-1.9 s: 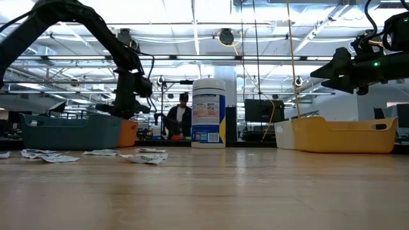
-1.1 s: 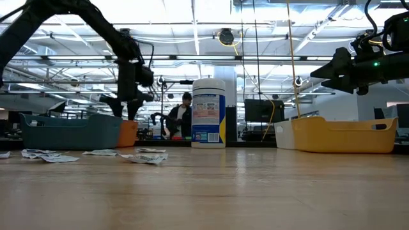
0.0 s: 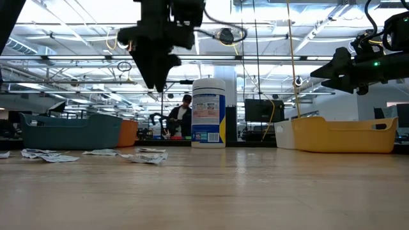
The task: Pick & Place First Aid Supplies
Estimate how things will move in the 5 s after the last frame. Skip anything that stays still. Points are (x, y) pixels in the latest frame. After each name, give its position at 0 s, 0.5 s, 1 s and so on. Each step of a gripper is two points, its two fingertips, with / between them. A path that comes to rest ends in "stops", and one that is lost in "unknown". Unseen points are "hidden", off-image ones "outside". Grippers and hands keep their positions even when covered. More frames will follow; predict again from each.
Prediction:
crumpled white printed packet: (144, 158) (144, 158) (144, 158) (144, 158) (148, 158) (155, 149) (164, 111) (156, 98) (143, 90) (114, 100) hidden
robot's left gripper: (159, 91)/(150, 87) (149, 75)/(134, 68) (163, 82)/(146, 75) (156, 132)/(138, 130) (151, 160)/(135, 161) (152, 160)/(151, 160) (164, 96)/(164, 96) (167, 77)/(167, 77) (143, 92)/(143, 92) (115, 100)/(115, 100) (121, 119)/(121, 119)

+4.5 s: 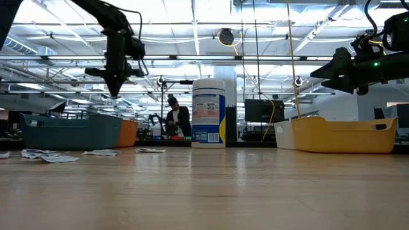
robot's left gripper: (115, 100)/(115, 100) (121, 119)/(121, 119) (116, 128)/(117, 129) (113, 127)/(122, 128) (119, 106)/(128, 106) (129, 99)/(130, 96) (134, 88)/(129, 83) (116, 107)/(105, 102) (120, 141)/(109, 140) (119, 155)/(108, 156) (119, 159)/(115, 159)

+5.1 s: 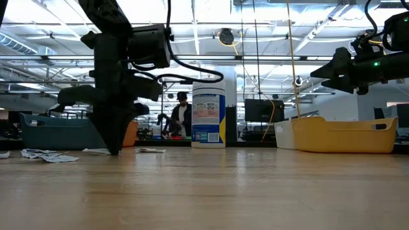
small white packet: (100, 151) (111, 127) (122, 103) (121, 106) (105, 111) hidden hidden hidden hidden hidden hidden
robot's left gripper: (120, 159)/(119, 159) (130, 129)/(130, 129) (138, 99)/(138, 99) (130, 109)/(130, 109) (109, 114)/(109, 114) (113, 130)/(113, 130) (115, 128)/(121, 128) (130, 115)/(138, 115) (145, 113)/(138, 112) (137, 114)/(120, 109) (114, 136)/(92, 132)

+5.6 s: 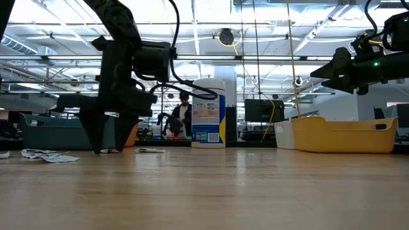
small white packet: (107, 151) (110, 142) (125, 118) (142, 100) (131, 103) (114, 107) hidden hidden hidden hidden hidden
robot's left gripper: (116, 153)/(94, 154) (105, 156)/(99, 156) (136, 125)/(136, 125) (162, 99)/(162, 99) (138, 108)/(138, 108) (120, 116)/(120, 116) (120, 128)/(121, 128) (117, 125)/(126, 125) (109, 113)/(120, 113) (122, 110)/(135, 110) (129, 106)/(143, 106)

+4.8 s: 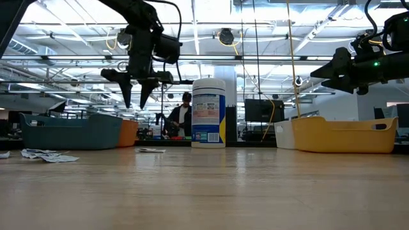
flat white packet: (151, 151) (151, 151) (151, 151) (151, 151) (150, 150) (152, 147) (159, 134) (161, 110) (142, 108) (122, 113) hidden
robot's left gripper: (127, 108)/(140, 108) (132, 104)/(146, 104) (144, 109)/(148, 106) (155, 125)/(149, 123) (161, 146)/(155, 148) (158, 155)/(154, 155) (164, 135)/(163, 135) (168, 106)/(168, 106) (148, 106)/(148, 106) (125, 113)/(125, 113) (124, 126)/(124, 126)

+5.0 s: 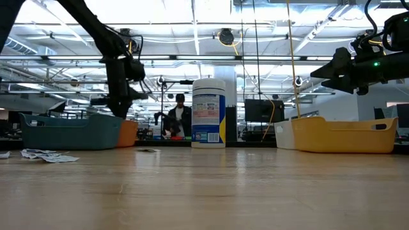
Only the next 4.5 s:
small white packet: (148, 150) (148, 150) (148, 150) (148, 150) (148, 150) (148, 150) (150, 148) (150, 147) (149, 116) (135, 108)
robot's left gripper: (124, 126)/(124, 126) (113, 128)/(118, 128) (123, 105)/(131, 105) (144, 103)/(139, 102) (160, 117)/(150, 117) (155, 142)/(144, 141) (159, 152)/(148, 152) (159, 150)/(158, 150) (156, 117)/(155, 117) (138, 110)/(138, 110)

